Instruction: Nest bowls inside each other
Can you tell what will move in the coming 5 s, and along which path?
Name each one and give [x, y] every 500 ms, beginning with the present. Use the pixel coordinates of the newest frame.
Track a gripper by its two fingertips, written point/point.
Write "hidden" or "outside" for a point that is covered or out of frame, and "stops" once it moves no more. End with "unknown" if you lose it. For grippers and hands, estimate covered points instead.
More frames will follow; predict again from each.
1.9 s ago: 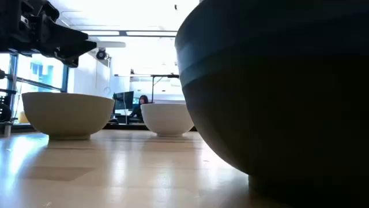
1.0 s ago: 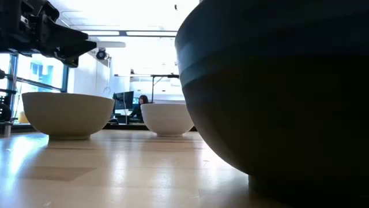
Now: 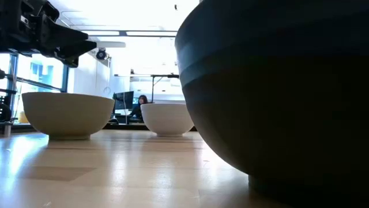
robot's left gripper: [97, 47]/[90, 40] [97, 47]/[90, 40] [97, 47]/[90, 40] [97, 47]/[91, 38] [99, 49]/[95, 38] [100, 49]/[97, 40] [100, 43]/[97, 32] [101, 45]/[98, 35] [99, 41]/[94, 30] [99, 41]/[94, 28] [98, 39]/[92, 26]

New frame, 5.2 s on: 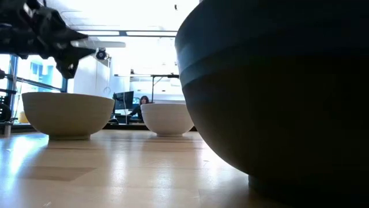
beige bowl: [69, 115] [69, 115] [69, 115] [69, 115] [69, 115] [69, 115] [69, 115] [69, 115] [75, 115] [97, 91] [133, 91]
robot's left gripper: [96, 53]/[90, 41] [100, 27]/[93, 14] [120, 49]/[121, 39] [105, 54]/[104, 51] [90, 72]/[87, 71] [88, 92]/[85, 92] [89, 104]/[86, 103] [92, 115]/[90, 115] [90, 116]/[90, 116] [108, 94]/[108, 94] [141, 77]/[141, 77]
robot's right gripper: [285, 56]/[281, 61] [286, 38]/[282, 45] [283, 37]/[280, 44] stops

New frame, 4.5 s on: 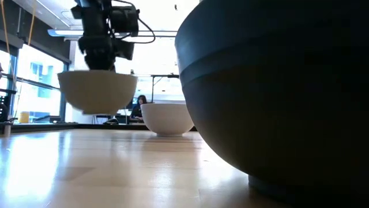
beige bowl: [97, 91] [133, 91] [170, 91] [169, 97] [168, 102] [168, 107] [171, 111] stops
robot's left gripper: [108, 94]/[108, 94] [141, 77]/[141, 77] [162, 94]/[162, 94] [160, 99]/[160, 99] [160, 101]/[160, 101] [161, 107]/[161, 107] [167, 104]/[170, 103] [168, 99]/[173, 97] [153, 88]/[157, 85] [154, 56]/[158, 51] [152, 42]/[155, 37]
robot's right gripper: [281, 38]/[278, 45] [281, 38]/[278, 45] [281, 39]/[278, 47] [281, 41]/[278, 48] [281, 41]/[278, 48] [281, 41]/[278, 48] [281, 41]/[278, 48] [281, 43]/[277, 50] [280, 65]/[279, 73] [299, 57]/[300, 62] [305, 80]/[309, 83]

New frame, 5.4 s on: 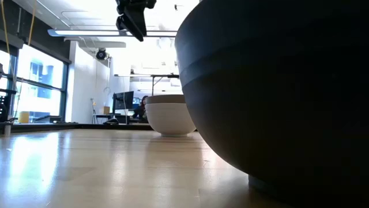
white bowl: hidden hidden hidden hidden hidden hidden hidden hidden hidden [188, 62] [178, 71]
robot's left gripper: [142, 40]/[145, 35] [139, 32]/[142, 27] [140, 29]/[142, 23] [140, 29]/[142, 23] [140, 29]/[142, 23] [140, 29]/[142, 23] [140, 29]/[142, 23] [116, 37]/[117, 35] [100, 27]/[101, 28] [81, 28]/[82, 29] [82, 26]/[83, 27]
robot's right gripper: [309, 95]/[314, 96] [313, 105]/[317, 105] [308, 120]/[314, 121] [313, 123]/[318, 124] [312, 123]/[316, 124] [316, 133]/[319, 134] [298, 113]/[298, 113] [269, 75]/[269, 75] [231, 70]/[231, 70] [203, 73]/[203, 73] [199, 80]/[199, 80]

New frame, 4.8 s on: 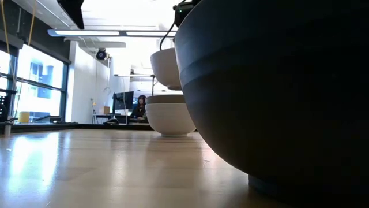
white bowl: [179, 68] [177, 76] [175, 83] [172, 91] [171, 99] [171, 101] [173, 100] [175, 101] [176, 102] stops
robot's left gripper: [80, 26]/[82, 27] [83, 26]/[84, 26] [84, 26]/[86, 26] [86, 26]/[87, 26] [86, 26]/[87, 26] [86, 26]/[87, 26] [86, 26]/[87, 25] [87, 26]/[87, 25] [87, 26]/[88, 25] [87, 26]/[88, 25] [88, 25]/[88, 21]
robot's right gripper: [202, 80]/[202, 80] [194, 83]/[194, 83] [191, 95]/[191, 95] [195, 96]/[195, 96] [194, 106]/[194, 106] [194, 108]/[194, 108] [191, 109]/[198, 110] [191, 101]/[200, 102] [192, 101]/[201, 102] [194, 101]/[203, 101] [201, 60]/[209, 63]

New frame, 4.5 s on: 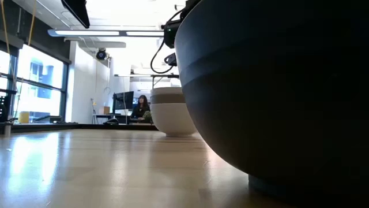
robot's left gripper: [87, 26]/[88, 25] [88, 25]/[88, 21] [68, 34]/[61, 26] [55, 48]/[39, 36] [43, 63]/[18, 50] [22, 74]/outside [30, 82]/outside [22, 103]/outside [13, 99]/outside [9, 118]/outside [21, 105]/[20, 105]
robot's right gripper: [194, 101]/[203, 101] [201, 60]/[209, 63] [214, 9]/[218, 19] outside outside outside outside outside outside outside outside

